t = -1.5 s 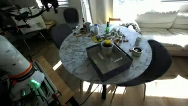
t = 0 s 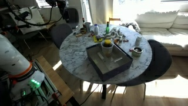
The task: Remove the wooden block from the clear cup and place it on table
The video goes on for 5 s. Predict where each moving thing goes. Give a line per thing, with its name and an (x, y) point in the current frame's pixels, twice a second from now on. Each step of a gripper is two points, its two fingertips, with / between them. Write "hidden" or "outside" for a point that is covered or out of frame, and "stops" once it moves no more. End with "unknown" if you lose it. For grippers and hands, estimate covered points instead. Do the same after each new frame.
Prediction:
gripper: (68, 23)/(64, 19) (72, 29)/(68, 26) (72, 29)/(69, 26) (74, 31)/(71, 28) (77, 34)/(74, 31) (78, 36)/(76, 32) (79, 36)/(77, 33) (79, 37)/(78, 35) (77, 36)/(77, 34) (77, 34)/(77, 33) (80, 37)/(81, 35)

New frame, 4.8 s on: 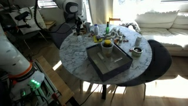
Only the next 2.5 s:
wooden block: (78, 34) (83, 39) (85, 45) (86, 46) (86, 47) (87, 47)
gripper: (78, 35)/(79, 34) (82, 41)/(84, 39) (85, 46)/(86, 45) (87, 48)/(88, 46) (87, 47)/(89, 44) (80, 39)/(81, 35)

